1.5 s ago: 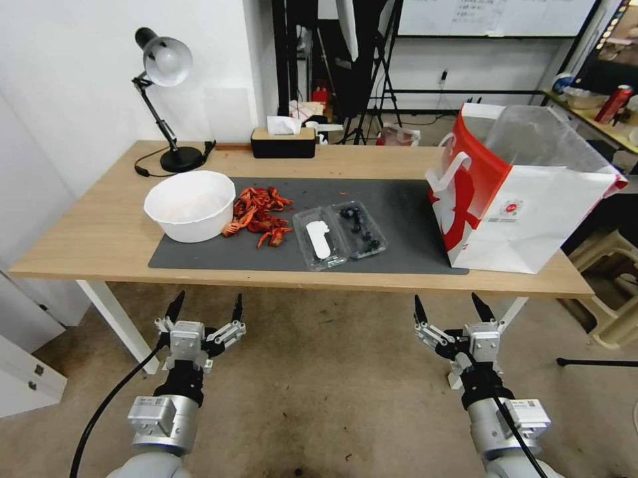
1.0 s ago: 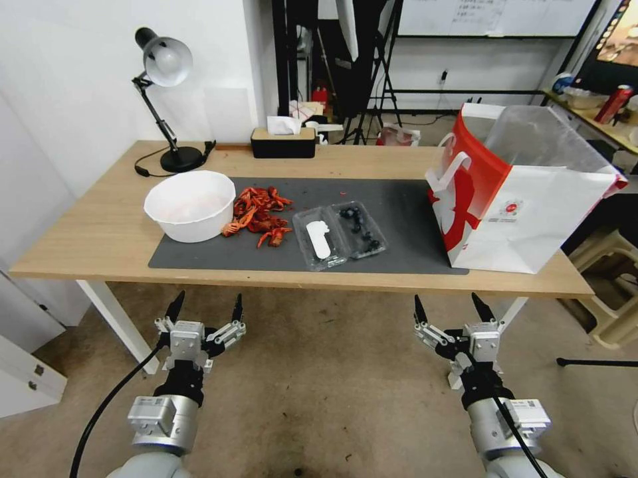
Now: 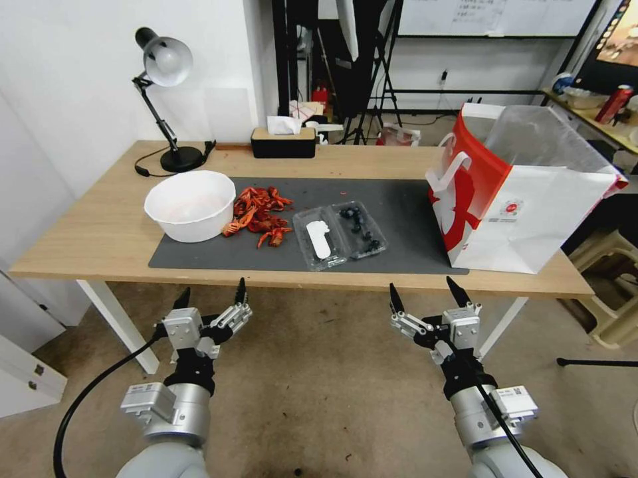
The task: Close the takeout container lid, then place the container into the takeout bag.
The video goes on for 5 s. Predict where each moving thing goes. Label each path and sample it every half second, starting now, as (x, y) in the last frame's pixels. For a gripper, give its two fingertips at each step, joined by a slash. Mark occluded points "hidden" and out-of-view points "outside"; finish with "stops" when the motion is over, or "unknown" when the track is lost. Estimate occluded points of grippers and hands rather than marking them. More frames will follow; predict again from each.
robot's left gripper: (193, 289)/(245, 280) (209, 292)/(259, 289) (207, 291)/(257, 288) (200, 292)/(250, 289) (193, 295)/(243, 291) stops
robot's right gripper: (446, 279)/(392, 286) (438, 268)/(387, 276) (426, 236)/(382, 244) (416, 219)/(375, 224) (406, 214)/(367, 222) (401, 225)/(363, 233) (404, 226)/(366, 234) (408, 230)/(370, 237) (413, 233)/(374, 238) (418, 237)/(378, 241) (421, 242)/(381, 245)

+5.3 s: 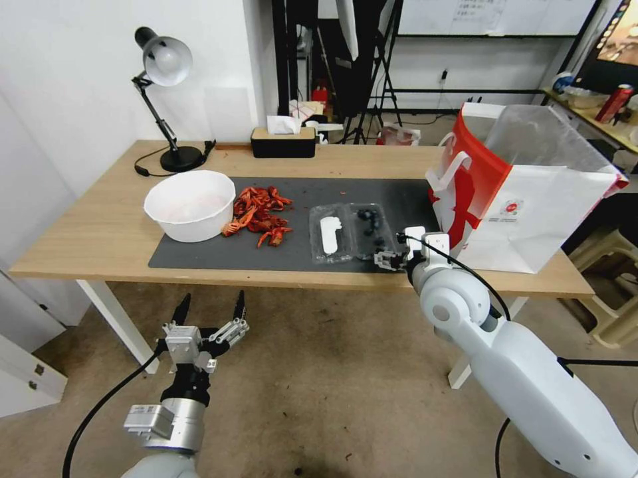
robot's left gripper: (192, 295)/(243, 292) (192, 295)/(243, 293) (192, 294)/(243, 291) (203, 294)/(253, 293) (217, 296)/(264, 295) (264, 273)/(297, 262) (316, 265)/(344, 242) (326, 260)/(354, 235) (327, 263)/(354, 237) (329, 262)/(357, 237) (337, 259)/(364, 234)
robot's right gripper: (419, 246)/(378, 249) (417, 246)/(376, 248) (427, 218)/(384, 220) (480, 261)/(429, 264) (473, 295)/(423, 296) (462, 292)/(414, 295) (471, 298)/(421, 300) (474, 298)/(424, 299) stops

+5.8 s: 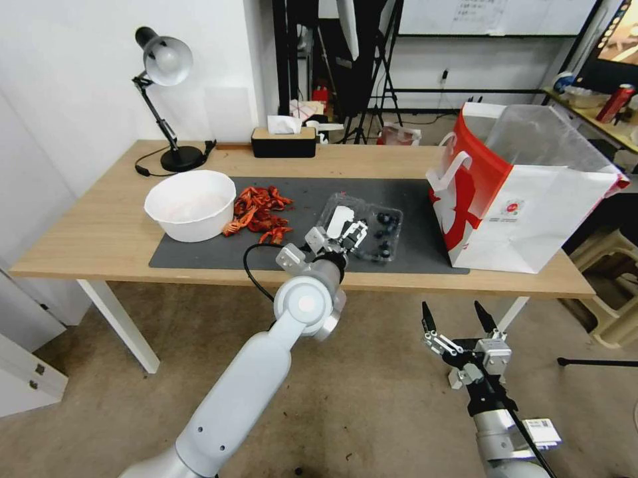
clear plastic takeout container: (360, 229) (363, 225) (371, 223) (373, 223) (379, 223) (382, 223) (384, 223) (385, 226) stops
robot's left gripper: (344, 248)/(367, 220) (347, 238)/(368, 210) (347, 231)/(369, 203) (350, 227)/(372, 202) (366, 214)/(387, 192) (374, 216)/(398, 198) (384, 219)/(411, 204) (391, 229)/(417, 216) (383, 235)/(394, 231) (387, 239)/(387, 239) (385, 239)/(385, 239)
robot's right gripper: (475, 303)/(424, 304) (474, 303)/(424, 304) (472, 303)/(421, 304) (470, 304)/(420, 306) (470, 307)/(420, 309) (470, 307)/(419, 309) (470, 308)/(420, 310) (472, 310)/(421, 312) (470, 309)/(420, 311) (469, 284)/(424, 282) (460, 248)/(437, 228)

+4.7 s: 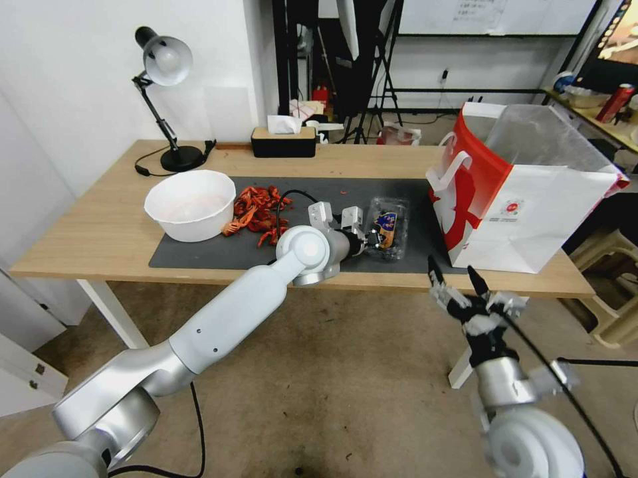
clear plastic takeout container: (386, 229) (386, 229) (386, 229) (386, 229) (386, 229) (386, 228) (386, 227) (385, 226) (379, 225) (383, 223) (386, 209)
robot's left gripper: (385, 239)/(386, 239) (384, 238)/(384, 238) (382, 237)/(382, 237) (381, 236)/(381, 236) (381, 234)/(381, 234) (381, 233)/(382, 233) (380, 231)/(380, 231) (379, 231)/(379, 231) (379, 229)/(380, 229) (363, 219)/(363, 219) (321, 224)/(322, 223)
robot's right gripper: (469, 268)/(431, 259) (454, 246)/(433, 223) (437, 240)/(417, 212) (425, 242)/(401, 215) (419, 244)/(389, 222) (411, 241)/(381, 220) (407, 237)/(376, 217) (398, 239)/(374, 223) (390, 234)/(381, 229) (393, 226)/(393, 226) (396, 210)/(395, 210)

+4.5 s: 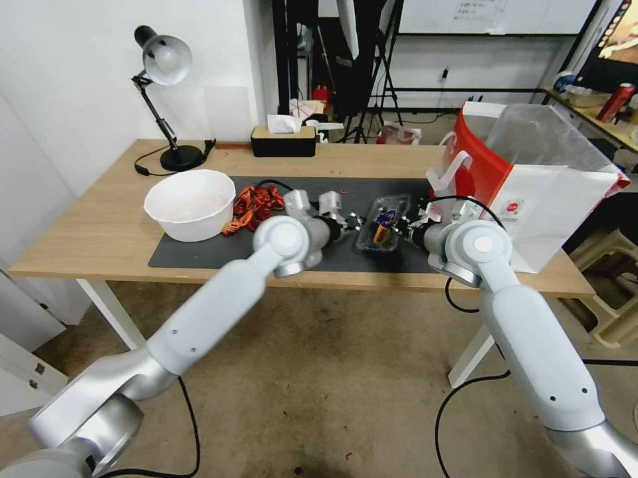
clear plastic takeout container: (383, 223) (386, 209) (416, 143) (510, 80) (580, 74) (562, 119) (526, 165) (514, 185) stops
robot's left gripper: (363, 219)/(363, 219) (321, 224)/(322, 223) (276, 242)/(288, 238) (231, 253)/(267, 247) (196, 266)/(242, 269) (212, 282)/(256, 285) (210, 283)/(255, 286) (210, 286)/(255, 289) (208, 287)/(253, 288) (209, 288)/(254, 289) (214, 294)/(259, 297)
robot's right gripper: (393, 226)/(393, 226) (396, 210)/(395, 210) (411, 150)/(411, 150) (540, 67)/(540, 67) (601, 82)/(601, 82) (603, 122)/(602, 122) (611, 126)/(571, 120) (565, 117)/(507, 114) (510, 216)/(459, 220) (482, 295)/(433, 296) (470, 298)/(423, 299)

